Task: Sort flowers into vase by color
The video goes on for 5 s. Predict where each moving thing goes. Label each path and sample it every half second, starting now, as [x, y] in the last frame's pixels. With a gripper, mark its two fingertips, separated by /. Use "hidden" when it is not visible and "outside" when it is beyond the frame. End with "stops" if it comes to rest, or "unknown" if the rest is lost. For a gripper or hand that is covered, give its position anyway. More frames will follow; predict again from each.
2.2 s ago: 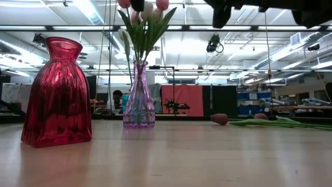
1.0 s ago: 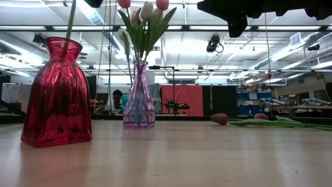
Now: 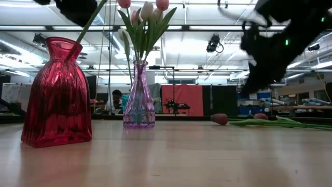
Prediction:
red tulip: [262, 123] [263, 123] [265, 123] [264, 123] [264, 123] [253, 100] [232, 62] [210, 29] [191, 23] [184, 25] hidden
robot's left gripper: [96, 11]/outside [96, 20]/[78, 4] [96, 18]/[79, 1] [96, 18]/[78, 1] [96, 18]/[78, 0] [95, 15]/outside [127, 1]/outside outside outside outside outside
robot's right gripper: [239, 94]/[241, 94] [254, 119]/[256, 118] [265, 127]/[267, 126] [261, 113]/[263, 113] [276, 124]/[278, 122] [279, 125]/[279, 125] [220, 39]/[220, 39] outside outside outside outside

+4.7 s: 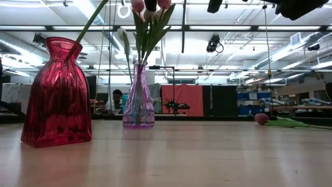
red tulip: [184, 26] hidden hidden [64, 15] [64, 23] [68, 33] [66, 39] [56, 42] stops
red tulip: [285, 123] [285, 123] [285, 123] [285, 123] [285, 123] [285, 123] [285, 123] [285, 123] [284, 123] [279, 123] [255, 96]
robot's left gripper: outside outside outside outside outside outside [84, 43]/[54, 23] [100, 49]/[83, 37] [101, 46]/[84, 32] [100, 47]/[84, 33] [103, 35]/[93, 22]
robot's right gripper: outside outside outside outside outside/[228, 4] [222, 10]/[220, 18] [220, 32]/[218, 38] [286, 116]/[292, 117] [294, 112]/[299, 111] [327, 132]/[331, 130] [301, 118]/[301, 118]

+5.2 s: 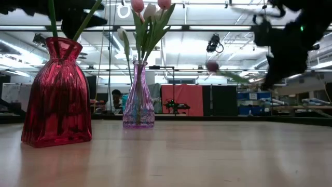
red tulip: [240, 79] [224, 26] [171, 32] [150, 30] [115, 4] [83, 11] [72, 29] [73, 32] [74, 34] [78, 34] [78, 34]
robot's left gripper: [107, 22]/[103, 8] outside outside outside outside outside outside outside [94, 13]/outside [81, 46]/[52, 31] [51, 71]/[15, 52]
robot's right gripper: [264, 91]/[264, 91] outside outside outside outside [205, 4]/[205, 10] [205, 6]/[206, 11] [205, 7]/[205, 12] [205, 7]/[205, 12] [206, 10]/[206, 15] [206, 23]/[207, 27]

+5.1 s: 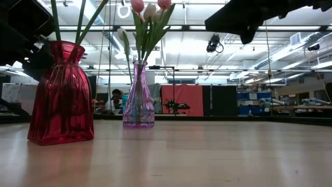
red tulip: [85, 34] [85, 34] [108, 37] [147, 41] [186, 46] [198, 46] [202, 47] stops
red tulip: [59, 42] [59, 42] [86, 42] [132, 43] [177, 44] [192, 44] [198, 44] stops
red tulip: [78, 34] [78, 34] [102, 37] [142, 40] [182, 44] [198, 43] [203, 43] stops
red glass vase: [63, 98] [63, 98] [88, 99] [130, 101] [172, 103] [185, 103] [192, 103] stops
robot's left gripper: [57, 67]/[24, 48] [78, 94]/[31, 78] [107, 121]/[73, 126] [159, 109]/[152, 113] [198, 86]/[202, 85] [213, 85]/[218, 84] [218, 77]/[226, 74] [214, 77]/[225, 73] [178, 59]/[182, 49] [133, 38]/[127, 19] [108, 45]/[100, 28]
robot's right gripper: [206, 24]/[207, 29] [206, 26]/[207, 30] [206, 25]/[207, 29] [211, 32]/[211, 36] [223, 47]/[222, 50] [229, 43]/[228, 47] [243, 47]/[241, 52] [243, 47]/[241, 51] [249, 33]/[246, 37] [253, 34]/[250, 38] [258, 27]/[256, 32]

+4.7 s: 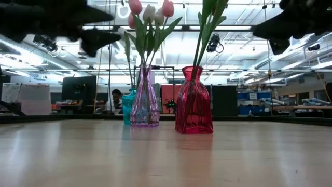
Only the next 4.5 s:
robot's left gripper: [123, 36]/[115, 17] [104, 44]/[95, 27] [94, 45]/[81, 27] [80, 45]/[53, 21] [73, 35]/[37, 11] [73, 33]/[37, 9] [69, 8]/outside [68, 4]/outside stops
robot's right gripper: [255, 30]/[253, 35] [260, 29]/[258, 33] [262, 32]/[260, 36] [261, 29]/[259, 34] stops

